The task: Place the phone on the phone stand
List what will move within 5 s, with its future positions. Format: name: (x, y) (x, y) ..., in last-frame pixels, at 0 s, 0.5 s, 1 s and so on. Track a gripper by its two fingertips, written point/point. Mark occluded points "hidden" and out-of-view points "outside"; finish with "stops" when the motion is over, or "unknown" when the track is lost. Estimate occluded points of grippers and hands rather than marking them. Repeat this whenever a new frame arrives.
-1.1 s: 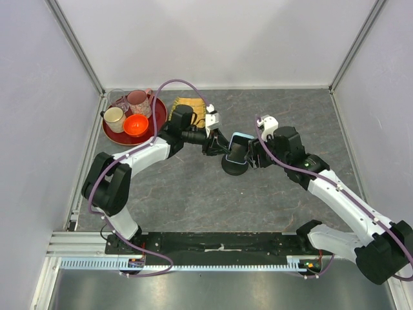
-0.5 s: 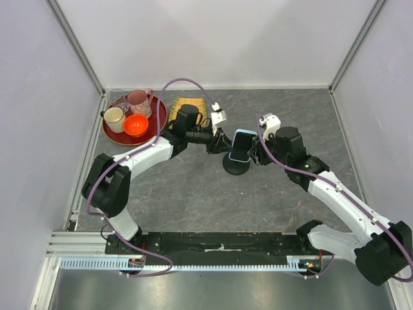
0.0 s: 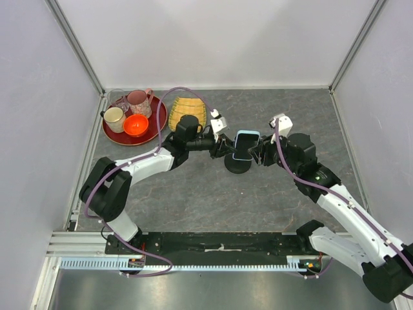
phone with light blue case: (246, 145) (246, 145) (246, 145) (246, 145) (246, 145) (246, 145) (246, 145) (246, 145) (239, 151) (226, 161) (222, 179)
black round-base phone stand: (239, 159) (239, 159) (239, 159) (239, 159) (239, 159) (239, 159) (239, 159) (239, 159) (230, 162) (215, 168) (211, 194)
robot's left gripper: (234, 145)/(235, 149) (234, 145)/(236, 149) (218, 140)/(226, 152) (205, 129)/(217, 141) (207, 130)/(219, 141) (208, 131)/(219, 142) (203, 129)/(215, 138) (192, 124)/(206, 131) (182, 121)/(196, 127) stops
robot's right gripper: (249, 149)/(258, 146) (248, 150)/(259, 146) (246, 149)/(266, 142) (237, 149)/(259, 145) (237, 142)/(259, 139) (234, 138)/(257, 137) (237, 137)/(259, 139) (237, 137)/(258, 140) (233, 142)/(253, 140) (217, 163)/(230, 147) (216, 193)/(218, 173)

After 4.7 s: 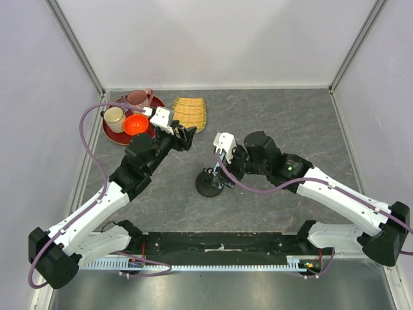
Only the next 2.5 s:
phone with light blue case: (221, 169) (222, 189) (222, 195) stops
black round-base phone stand: (210, 181) (212, 207) (213, 214) stops
robot's right gripper: (214, 177)/(221, 158) (217, 202)/(217, 181) (218, 206)/(218, 184) (218, 205)/(219, 184) (216, 199)/(218, 173) (248, 154)/(266, 133)

